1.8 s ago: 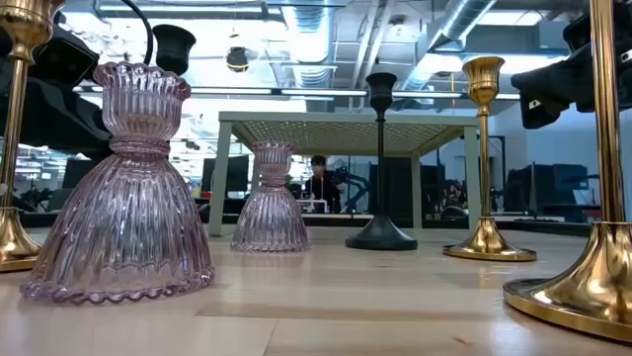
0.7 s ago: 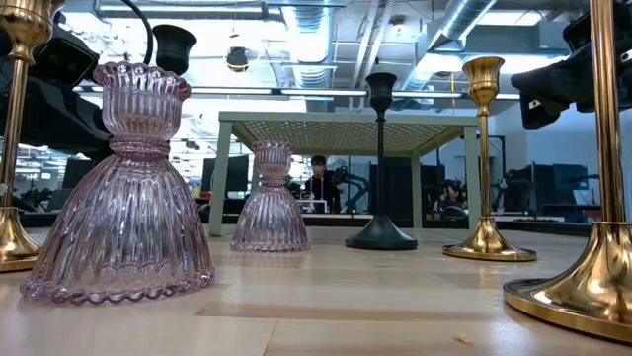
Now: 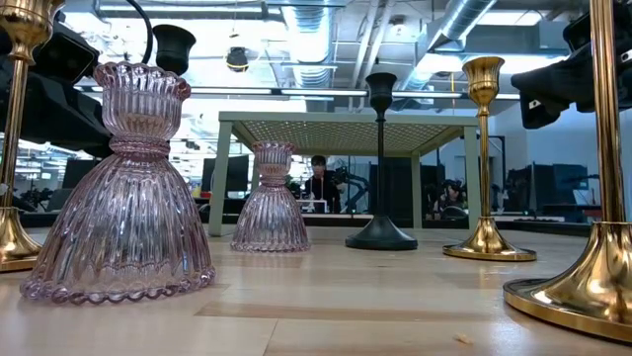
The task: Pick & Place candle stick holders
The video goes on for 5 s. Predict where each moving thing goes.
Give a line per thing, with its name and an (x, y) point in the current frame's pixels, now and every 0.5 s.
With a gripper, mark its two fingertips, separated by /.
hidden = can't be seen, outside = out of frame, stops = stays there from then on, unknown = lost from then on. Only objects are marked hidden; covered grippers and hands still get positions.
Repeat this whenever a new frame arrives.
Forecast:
robot's left gripper: (107, 145)/(106, 144) (108, 142)/(107, 142) (109, 140)/(108, 139) (113, 130)/(112, 130) (114, 128)/(113, 127) stops
robot's right gripper: (511, 85)/(511, 85) (511, 85)/(511, 85) (511, 85)/(511, 85) (511, 85)/(511, 85) (511, 91)/(511, 91) (520, 140)/(520, 140) (512, 143)/(512, 143) (505, 147)/(505, 147) (486, 140)/(473, 148) (476, 117)/(459, 130) (469, 119)/(463, 124)

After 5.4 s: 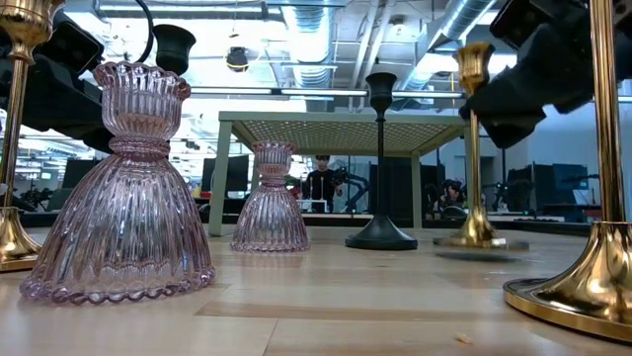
gold candlestick holder: (477, 149) (472, 82) (423, 29) (406, 68) (400, 86) (398, 97) stops
robot's right gripper: (467, 108)/(465, 112) (468, 35)/(467, 37) outside (397, 54)/(397, 55) (390, 86)/(390, 87) (391, 88)/(394, 93) (417, 88)/(420, 96) (500, 50)/(494, 63) (529, 66)/(523, 72) (491, 111)/(485, 117) (427, 137)/(425, 138)

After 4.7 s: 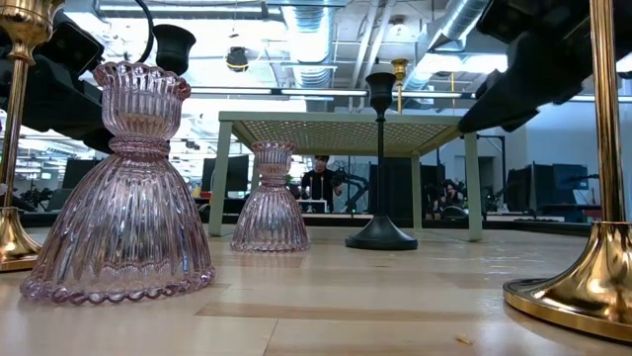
black candlestick holder: (381, 165) (381, 165) (381, 165) (381, 165) (381, 165) (380, 165) (378, 163) (378, 165) (378, 165) (371, 162) (367, 161)
robot's right gripper: (464, 127)/(460, 131) (419, 151)/(417, 152) (410, 160)/(409, 161) (385, 145)/(386, 147) (385, 119)/(386, 130) (387, 131)/(390, 141) (380, 115)/(383, 124) (381, 130)/(384, 138) (381, 127)/(385, 136) (364, 96)/(367, 104) (369, 110)/(369, 111)

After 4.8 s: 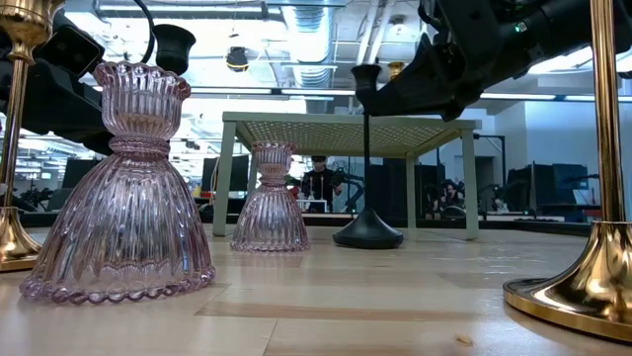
black candlestick holder: (367, 160) (366, 162) (365, 164) (364, 165) (355, 163) (360, 140) (363, 56) (346, 34) (336, 64) (336, 91) (337, 93)
robot's left gripper: (115, 130)/(114, 129) (115, 130)/(114, 130) (115, 130)/(114, 129) (115, 130)/(114, 130) (114, 133)/(113, 133) (113, 151)/(112, 151) (117, 149)/(116, 149) (120, 144)/(119, 144) stops
robot's right gripper: (369, 110)/(370, 113) (372, 114)/(373, 117) (367, 127)/(371, 136) (359, 119)/(364, 130) (328, 152)/(333, 157) (341, 128)/(341, 128) (356, 38)/(356, 38) (330, 26)/(330, 26) (321, 64)/(321, 64) (327, 82)/(327, 82) (327, 84)/(328, 84)

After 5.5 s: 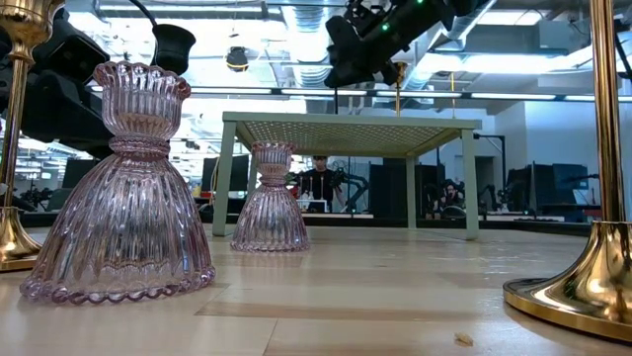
robot's left gripper: (121, 143)/(120, 143) (121, 143)/(120, 143) (121, 143)/(120, 143) (121, 143)/(120, 143) (121, 143)/(120, 142) (124, 154)/(123, 154) (125, 152)/(124, 152) (125, 152)/(125, 151) (125, 151)/(125, 151) (126, 151)/(125, 151) (142, 111)/(141, 110)
robot's right gripper: (326, 84)/(329, 85) (327, 86)/(338, 89) (331, 81)/(342, 84) (347, 79)/(350, 82) (333, 90)/(333, 90) (316, 119)/(316, 119) (319, 120)/(319, 120) (331, 126)/(331, 126) (335, 129)/(335, 129) (333, 80)/(333, 80) (391, 55)/(391, 55)

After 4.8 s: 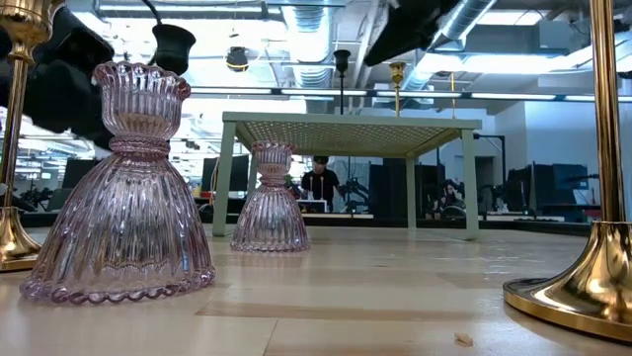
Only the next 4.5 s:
black candlestick holder: (166, 146) (166, 146) (166, 146) (166, 146) (166, 146) (166, 146) (166, 146) (166, 146) (168, 148) (179, 153)
robot's left gripper: (136, 127)/(135, 127) (137, 111)/(136, 111) (143, 134)/(142, 134) (156, 173)/(155, 173) (152, 177)/(149, 176) (161, 179)/(154, 175) (182, 186)/(156, 178) (192, 216)/(172, 212) (189, 210)/(180, 208) (192, 207)/(188, 206)
robot's right gripper: (367, 64)/(367, 64) (423, 46)/(423, 46) (443, 11)/(443, 11) stops

